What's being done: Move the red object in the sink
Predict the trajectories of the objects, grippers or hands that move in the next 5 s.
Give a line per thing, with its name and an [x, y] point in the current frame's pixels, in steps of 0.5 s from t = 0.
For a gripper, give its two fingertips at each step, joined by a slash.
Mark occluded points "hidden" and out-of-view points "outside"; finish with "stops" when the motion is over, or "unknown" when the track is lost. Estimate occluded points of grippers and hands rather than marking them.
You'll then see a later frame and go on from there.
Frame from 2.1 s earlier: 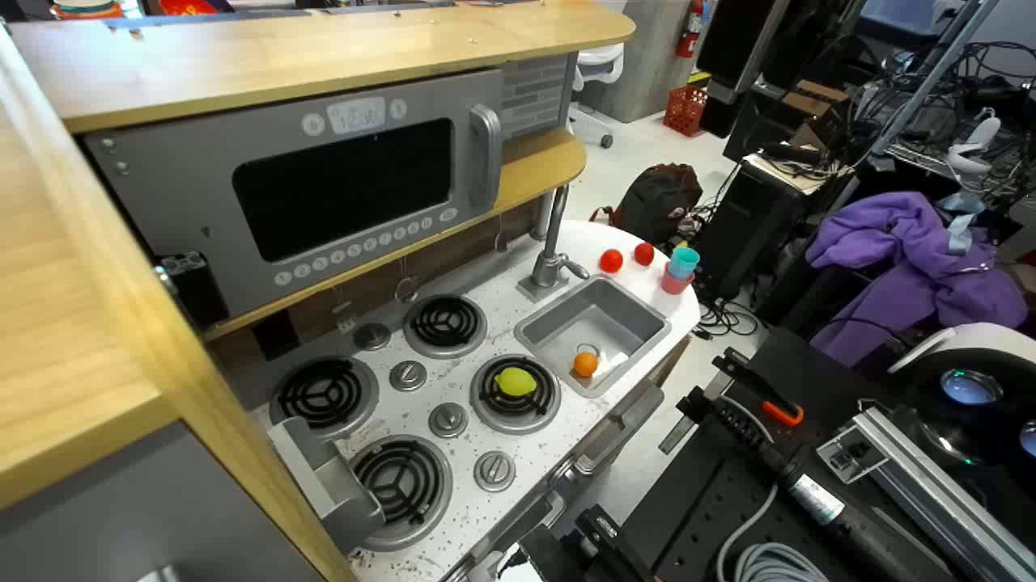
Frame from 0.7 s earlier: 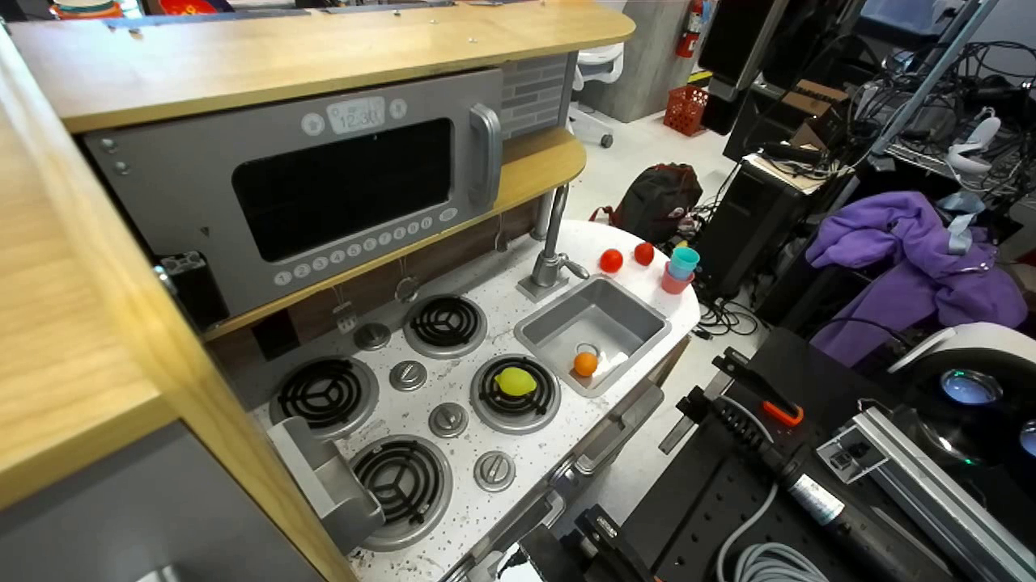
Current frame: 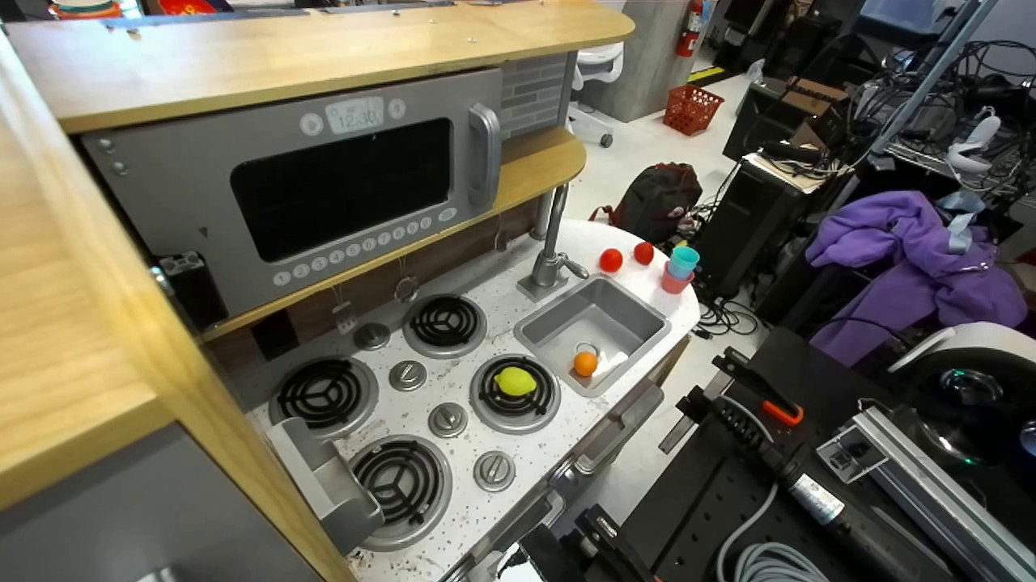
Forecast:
gripper: [754, 44]/[723, 69] [666, 125]/[640, 148] [688, 145]/[662, 165] [667, 180]/[642, 198] [671, 208]/[648, 226] [656, 224]/[635, 243] [640, 232]/[621, 252] [624, 239]/[607, 263] [627, 242]/[610, 267] [623, 260]/[611, 277] [619, 243]/[610, 257]

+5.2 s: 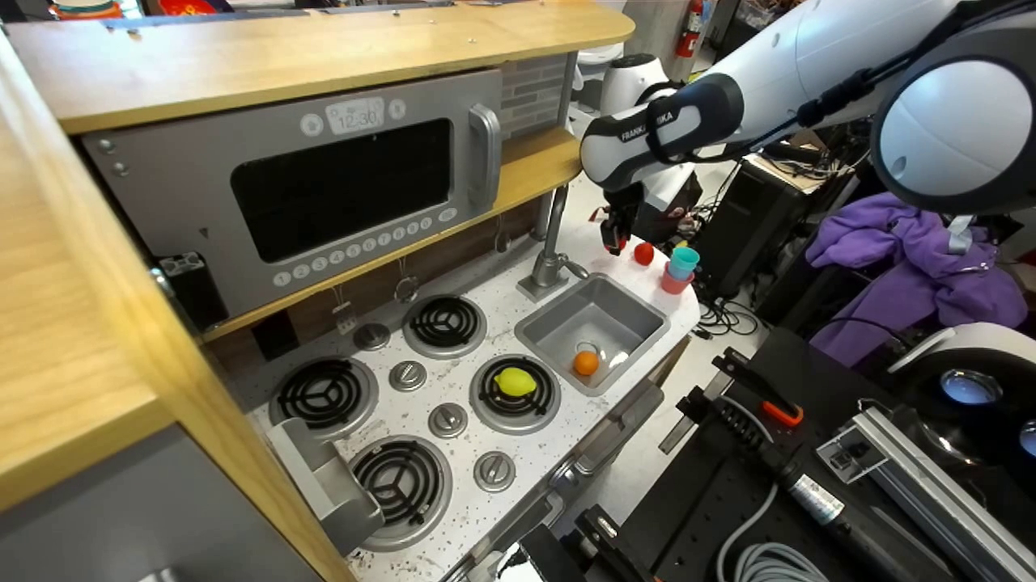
red toy tomato: [617, 241] [632, 233] [639, 228] [660, 256] [646, 281] [625, 304] [612, 321] [613, 328] stops
gripper: [626, 239]/[617, 252] [643, 221]/[633, 234] [651, 228]/[641, 241] [672, 254]/[664, 267] [648, 289]/[640, 305] [623, 311]/[614, 328] [626, 315]/[616, 331] [621, 315]/[610, 332] [627, 327]/[617, 344] [628, 328]/[617, 346] [627, 319]/[608, 351]

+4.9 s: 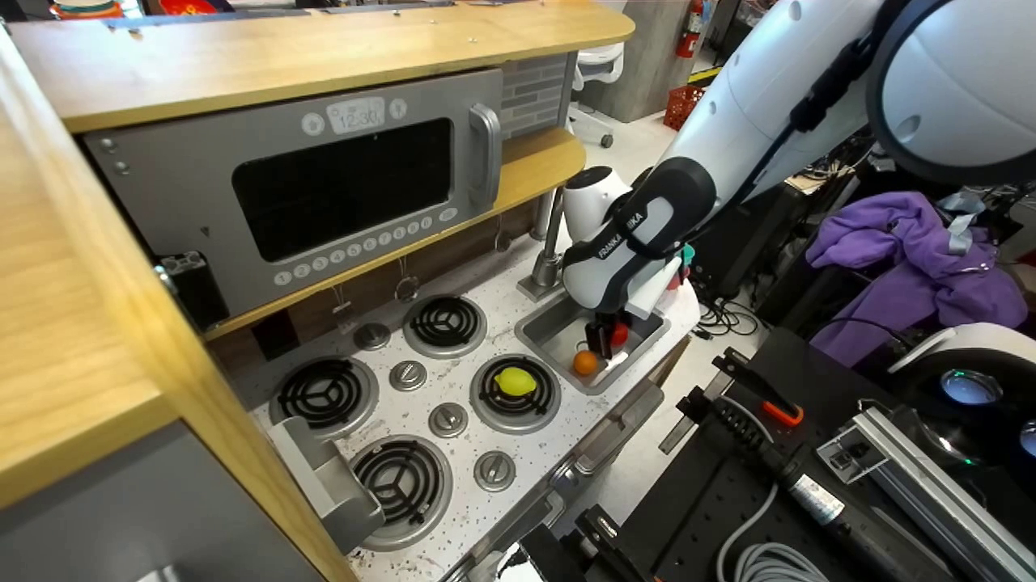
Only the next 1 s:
gripper: [626, 325]/[609, 354] [635, 299]/[615, 327] [668, 276]/[649, 299]

